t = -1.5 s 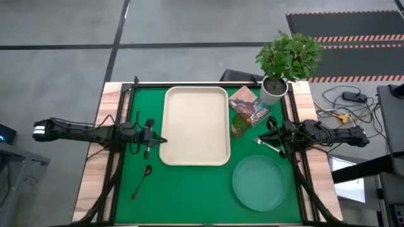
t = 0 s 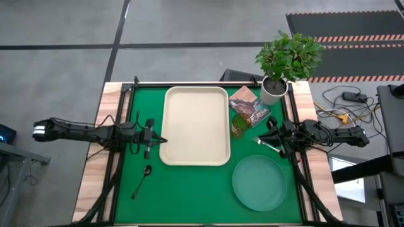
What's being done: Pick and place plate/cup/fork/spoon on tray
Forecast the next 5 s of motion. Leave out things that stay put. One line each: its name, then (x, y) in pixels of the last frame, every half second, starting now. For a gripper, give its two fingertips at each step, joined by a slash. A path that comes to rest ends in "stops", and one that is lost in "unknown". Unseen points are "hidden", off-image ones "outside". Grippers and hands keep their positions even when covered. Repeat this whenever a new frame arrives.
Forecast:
robot's left gripper: (167, 141)/(167, 141) (167, 141)/(167, 141) (167, 141)/(167, 141) (167, 138)/(167, 138) (169, 133)/(169, 133) (167, 127)/(167, 127) (184, 116)/(184, 116) (218, 119)/(218, 119) (232, 127)/(232, 127) (240, 129)/(240, 129) (238, 128)/(238, 131)
robot's right gripper: (259, 140)/(259, 139) (259, 140)/(259, 139) (259, 139)/(259, 139) (260, 139)/(259, 139) (261, 138)/(261, 137) (270, 133)/(269, 132) (277, 131)/(276, 130) stops

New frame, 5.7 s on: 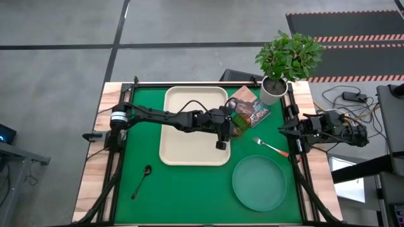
amber textured cup: (240, 125) (240, 123) (239, 122) (219, 110) (194, 94) (178, 87) (176, 91) stops
robot's left gripper: (239, 127)/(238, 134) (239, 127)/(238, 133) (239, 130)/(239, 130) (227, 117)/(227, 117) (196, 94)/(196, 94) (184, 87)/(184, 87) (182, 90)/(182, 90) (181, 89)/(183, 91) (182, 89)/(184, 91) (196, 114)/(197, 118) (206, 128)/(206, 133)
robot's right gripper: (277, 131)/(276, 130) (275, 130)/(275, 129) (275, 130)/(275, 129) (275, 130)/(275, 129) (275, 130)/(275, 129) (275, 130)/(275, 129) (275, 131)/(274, 130) (275, 131)/(274, 130) (274, 131)/(274, 130) (259, 139)/(258, 138) (254, 149)/(254, 148)

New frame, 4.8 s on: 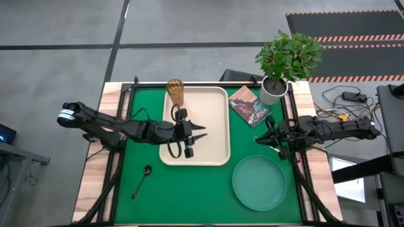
teal round plate: (259, 183) (259, 183) (259, 183) (259, 183) (259, 183) (258, 184) (245, 186) (222, 170) (199, 154) (191, 137) (190, 132)
robot's left gripper: (205, 128)/(206, 132) (203, 125)/(204, 130) (191, 119)/(192, 124) (184, 118)/(186, 123) (184, 119)/(185, 123) (184, 119)/(185, 123) (184, 118)/(185, 122) (183, 121)/(184, 125) (176, 122)/(177, 127) (173, 121)/(174, 126) (172, 121)/(173, 126)
robot's right gripper: (254, 144)/(254, 143) (255, 149)/(255, 148) (249, 151)/(249, 150) (244, 156)/(244, 155) (246, 163)/(245, 157) (246, 162)/(246, 160) (245, 165)/(245, 165) (226, 152)/(226, 152) (205, 132)/(205, 132) (199, 110)/(199, 110) (199, 110)/(199, 110)

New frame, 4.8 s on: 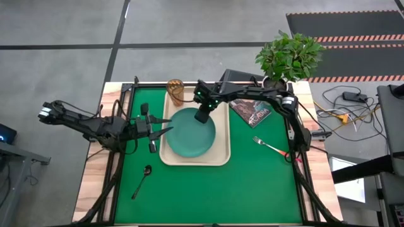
fork with pink handle: (271, 147) (271, 147) (271, 147) (271, 147) (271, 147) (271, 147) (271, 147) (271, 147) (270, 148) (268, 149) (259, 147)
robot's left gripper: (172, 121)/(173, 126) (172, 121)/(173, 126) (173, 122)/(174, 127) (175, 125)/(176, 130) stops
robot's right gripper: (199, 111)/(199, 111) (197, 111)/(198, 110) (198, 111)/(199, 107) (207, 133)/(207, 131) (235, 148)/(235, 147) (261, 151)/(262, 151) (263, 152)/(265, 149) (261, 151)/(265, 146) (259, 149)/(262, 146) (259, 148)/(259, 148) (250, 144)/(251, 144)

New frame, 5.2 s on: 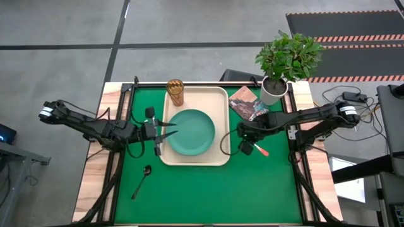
fork with pink handle: (254, 144) (229, 132) (211, 110) (208, 98) stops
robot's left gripper: (177, 125)/(177, 130) (173, 123)/(174, 128) (166, 120)/(167, 125) (166, 120)/(167, 125) (166, 120)/(167, 124) (166, 119)/(167, 124) (165, 119)/(167, 124) (165, 119)/(167, 124) (166, 119)/(167, 124) (168, 120)/(170, 124) (168, 136)/(170, 139)
robot's right gripper: (243, 140)/(243, 140) (218, 130)/(218, 130) (204, 108)/(204, 108) (201, 97)/(201, 96) (201, 95)/(201, 95) (200, 96)/(200, 96) (199, 96)/(199, 96) (200, 95)/(200, 94) (200, 94)/(200, 92) (198, 107)/(197, 106) (199, 128)/(199, 127)

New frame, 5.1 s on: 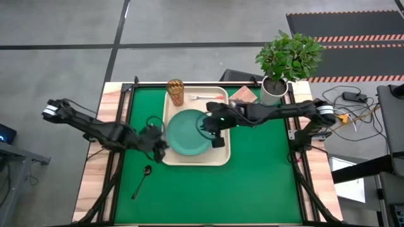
black spoon: (142, 181) (142, 181) (142, 181) (142, 181) (143, 182) (155, 171) (170, 158) (180, 143) (182, 138) (182, 134) (182, 134)
robot's left gripper: (167, 142)/(169, 145) (151, 176)/(151, 177) (141, 180)/(144, 182) (140, 178)/(145, 182) (143, 181)/(143, 181) (159, 180)/(159, 181) (180, 154)/(180, 154) (187, 134)/(187, 134) (187, 126)/(187, 126) stops
robot's right gripper: (200, 128)/(200, 128) (204, 127)/(204, 126) (204, 127)/(204, 127) (205, 128)/(205, 127) (205, 128)/(205, 127) (206, 129)/(206, 128) (203, 133)/(203, 132) (195, 134)/(195, 132) (192, 129)/(193, 120) (187, 124)/(189, 116) (187, 120)/(187, 119)

